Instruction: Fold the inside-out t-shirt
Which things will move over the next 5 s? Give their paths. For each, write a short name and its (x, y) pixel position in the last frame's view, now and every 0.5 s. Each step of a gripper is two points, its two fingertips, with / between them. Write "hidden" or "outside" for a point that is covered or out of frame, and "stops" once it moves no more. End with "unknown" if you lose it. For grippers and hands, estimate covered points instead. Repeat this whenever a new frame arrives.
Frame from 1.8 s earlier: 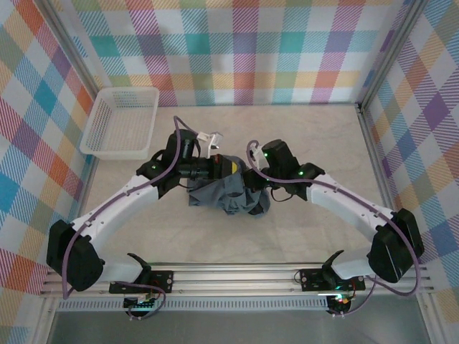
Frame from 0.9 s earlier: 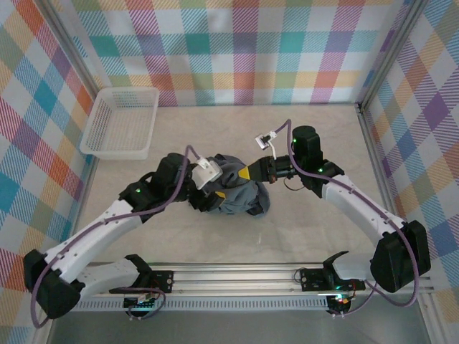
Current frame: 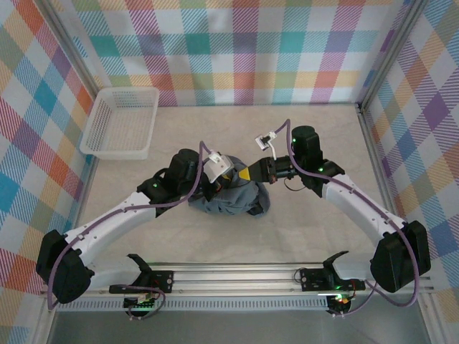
robot's left gripper: (229, 177)/(230, 177) (229, 169)/(229, 169) (235, 169)/(235, 169) (228, 164)/(228, 164) (199, 164)/(211, 173) (222, 168)/(230, 177) (230, 161)/(231, 162) (239, 188)/(244, 192) (242, 176)/(242, 176) (248, 172)/(248, 172) (248, 174)/(248, 174)
robot's right gripper: (240, 175)/(240, 175) (253, 166)/(257, 166) (246, 181)/(253, 176) (234, 178)/(234, 178) (238, 177)/(238, 177) (238, 180)/(238, 179) (250, 184)/(250, 184) (249, 184)/(250, 184) (263, 192)/(268, 187) (252, 184)/(268, 186) (254, 184)/(270, 186)

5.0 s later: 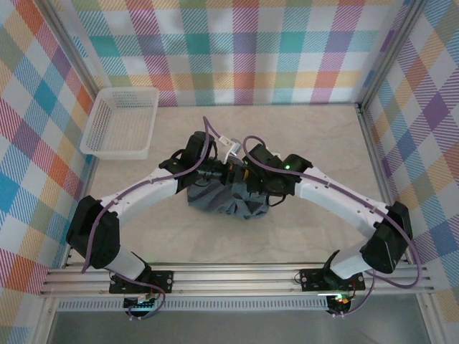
blue-grey t-shirt: (229, 188) (231, 189) (240, 191) (247, 206) (245, 204) (245, 202) (232, 148) (230, 161) (235, 176) (252, 212) (249, 214)
robot's left gripper: (248, 174)/(248, 174) (249, 175)/(249, 175) (257, 184)/(257, 184) (242, 163)/(256, 182) (208, 163)/(229, 164) (224, 173)/(224, 173) (178, 132)/(178, 132) (170, 133)/(170, 133) (203, 133)/(203, 133) (224, 209)/(228, 227) (217, 188)/(237, 194)
robot's right gripper: (254, 184)/(270, 186) (269, 193)/(277, 194) (305, 176)/(305, 176) (295, 157)/(317, 160) (250, 178)/(266, 180) (255, 164)/(255, 164) (294, 118)/(294, 118) (305, 115)/(305, 115) (315, 125)/(323, 126) (295, 133)/(316, 137) (257, 186)/(274, 189)

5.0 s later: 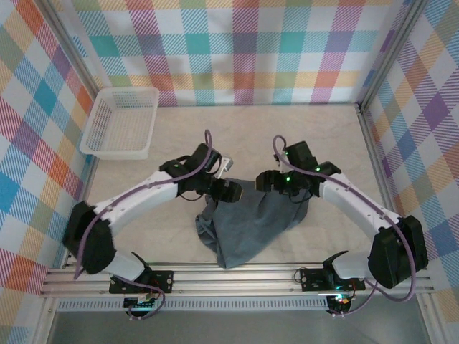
blue-grey t-shirt: (249, 214) (247, 214) (227, 189) (221, 193) (219, 194) (222, 195) (225, 203) (226, 204) (225, 198) (226, 201) (228, 203)
robot's left gripper: (217, 188)/(237, 194) (223, 172)/(224, 172) (236, 173)/(236, 173) (205, 174)/(219, 179) (205, 183)/(221, 179) (206, 190)/(206, 190) (216, 211)/(216, 211) (211, 200)/(211, 200) (211, 176)/(211, 176) (214, 184)/(227, 188) (213, 189)/(228, 192)
robot's right gripper: (258, 186)/(274, 188) (246, 186)/(259, 188) (276, 149)/(296, 152) (259, 166)/(275, 168) (231, 193)/(233, 193) (256, 200)/(256, 200) (231, 178)/(243, 176) (228, 172)/(228, 172) (257, 137)/(257, 137) (270, 206)/(270, 206) (259, 202)/(271, 201)

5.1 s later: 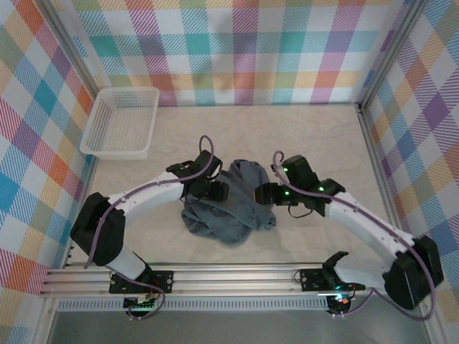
blue-grey t-shirt: (229, 204) (227, 203) (227, 205) (232, 196) (241, 194) (245, 193) (243, 194) (237, 195) stops
robot's left gripper: (208, 191)/(223, 194) (230, 169)/(230, 169) (221, 146)/(229, 145) (184, 187)/(203, 184) (202, 208)/(221, 207) (236, 184)/(254, 198) (248, 199)/(248, 200) (254, 176)/(254, 176) (230, 170)/(232, 169) (225, 168)/(239, 169) (241, 166)/(242, 166)
robot's right gripper: (256, 196)/(270, 196) (237, 212)/(253, 204) (222, 192)/(225, 190) (261, 151)/(261, 151) (285, 148)/(285, 148) (286, 147)/(301, 154) (276, 186)/(293, 192) (249, 200)/(265, 201) (253, 186)/(253, 186) (252, 191)/(252, 191) (254, 191)/(254, 191)

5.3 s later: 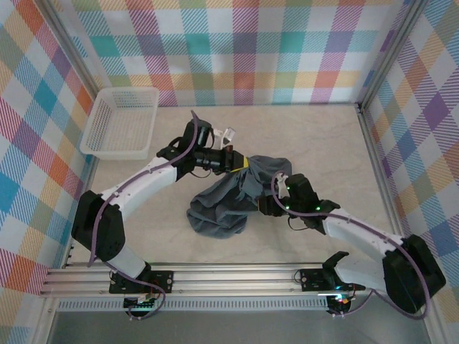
robot's left gripper: (247, 164)/(247, 164) (245, 163)/(245, 162) (246, 161)/(246, 161) (221, 157)/(221, 157) (209, 165)/(219, 160) (232, 191)/(239, 183) (239, 174)/(239, 174) (229, 202)/(236, 198) (236, 200)/(242, 195) (242, 200)/(242, 200) (240, 176)/(240, 176)
robot's right gripper: (259, 203)/(268, 202) (245, 180)/(257, 179) (242, 182)/(256, 185) (266, 183)/(267, 183) (258, 189)/(258, 189) (256, 190)/(256, 190) (256, 200)/(257, 200) (259, 202)/(259, 202) (259, 202)/(259, 202) (259, 202)/(259, 202) (256, 210)/(268, 207)

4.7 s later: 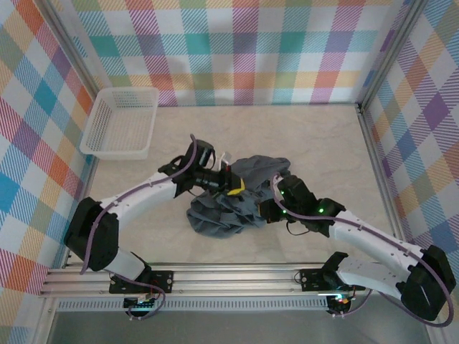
robot's left gripper: (243, 188)/(243, 188) (237, 183)/(237, 183) (232, 208)/(232, 208) (216, 234)/(226, 236) (226, 213)/(239, 217) (231, 221)/(243, 226) (237, 213)/(239, 214) (222, 195)/(222, 195) (230, 191)/(230, 191) (227, 190)/(227, 190) (227, 199)/(234, 200)
robot's right gripper: (260, 209)/(262, 208) (252, 197)/(268, 190) (242, 194)/(253, 190) (257, 204)/(257, 204) (256, 197)/(256, 197) (256, 190)/(256, 190) (258, 190)/(258, 190) (271, 194)/(271, 194) (246, 195)/(259, 187) (242, 199)/(246, 197) (244, 197)/(244, 197)

